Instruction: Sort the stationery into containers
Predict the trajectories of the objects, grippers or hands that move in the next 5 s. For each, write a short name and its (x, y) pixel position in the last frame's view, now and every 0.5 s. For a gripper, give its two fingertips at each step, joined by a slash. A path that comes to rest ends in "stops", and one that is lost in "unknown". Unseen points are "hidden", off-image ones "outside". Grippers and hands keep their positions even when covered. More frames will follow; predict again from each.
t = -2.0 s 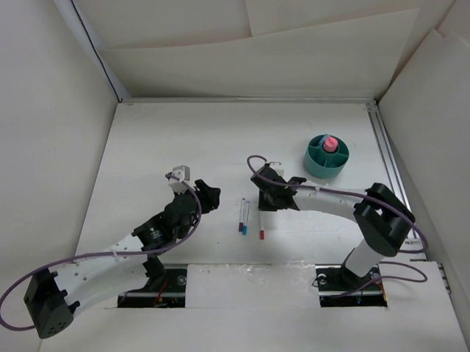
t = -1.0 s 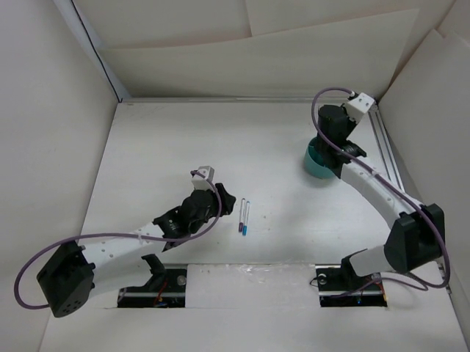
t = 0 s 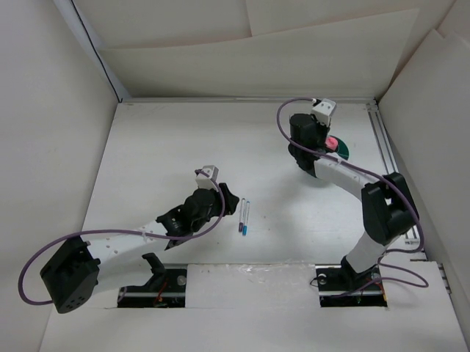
white marker with blue cap: (246, 218) (246, 218) (246, 218) (246, 218) (246, 218) (246, 218) (245, 216) (245, 216) (245, 216) (248, 215) (265, 183)
robot's left gripper: (228, 197)/(238, 197) (228, 197)/(238, 197) (228, 197)/(238, 197) (221, 195)/(231, 195) (210, 199)/(220, 198) (209, 198)/(219, 197) (209, 198)/(220, 197) (209, 198)/(220, 197) (210, 197)/(221, 196) (210, 197)/(221, 196) (216, 196)/(226, 195)
robot's right gripper: (327, 127)/(328, 127) (324, 129)/(325, 130) (317, 130)/(324, 133) (283, 140)/(283, 140) (243, 196)/(250, 195) (248, 205)/(251, 205) (245, 203)/(250, 203) (245, 203)/(250, 203) (244, 206)/(249, 205) (247, 204)/(247, 204) (266, 168)/(267, 168)

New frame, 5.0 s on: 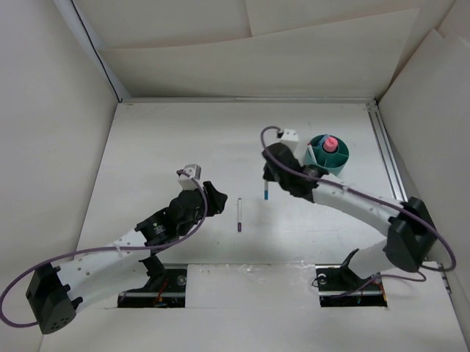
white marker with blue cap: (266, 182) (311, 148) hidden hidden hidden hidden hidden hidden (316, 154) stops
robot's left gripper: (216, 196)/(226, 195) (226, 196)/(235, 196) (231, 196)/(240, 197) (233, 195)/(242, 196) (234, 197)/(243, 198) (234, 197)/(243, 198) (234, 198)/(243, 199) (231, 197)/(240, 198) (212, 188)/(221, 187) (207, 190)/(217, 188) (207, 190)/(216, 188)
robot's right gripper: (267, 168)/(267, 168) (317, 130)/(317, 131) (329, 123)/(330, 123) (329, 122)/(330, 123) (324, 129)/(324, 129) (324, 132)/(325, 132) (319, 136)/(322, 136) (311, 135)/(318, 137) (258, 162)/(258, 162) (237, 203)/(247, 200) (236, 203)/(241, 202)

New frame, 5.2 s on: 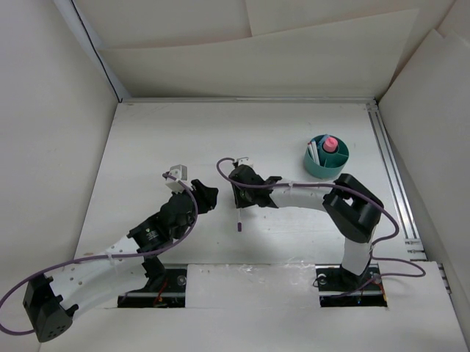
white marker with purple cap: (239, 215) (244, 215) (249, 199) (295, 151) (311, 139) hidden hidden hidden hidden hidden hidden
robot's left gripper: (207, 190)/(216, 188) (200, 187)/(209, 185) (204, 189)/(213, 186) (214, 191)/(223, 190) (218, 192)/(226, 191) (219, 193)/(228, 192) (219, 193)/(228, 192) (219, 193)/(228, 192) (219, 193)/(228, 192) (218, 192)/(228, 191) (211, 194)/(234, 192)
robot's right gripper: (236, 202)/(241, 201) (239, 201)/(241, 201) (242, 187)/(244, 187) (306, 127)/(308, 127) (322, 116)/(324, 116) (323, 120)/(326, 121) (321, 126)/(323, 126) (319, 131)/(321, 131) (314, 136)/(317, 136) (310, 134)/(323, 137) (292, 131)/(318, 136)

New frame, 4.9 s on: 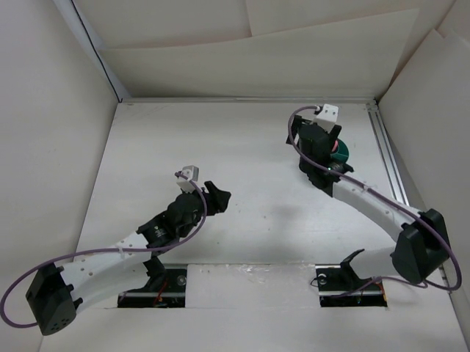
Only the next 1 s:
robot's left gripper: (214, 194)/(230, 192) (212, 189)/(236, 187) (215, 184)/(238, 184)
robot's right gripper: (297, 128)/(321, 134) (275, 164)/(297, 162) (269, 182)/(290, 175)

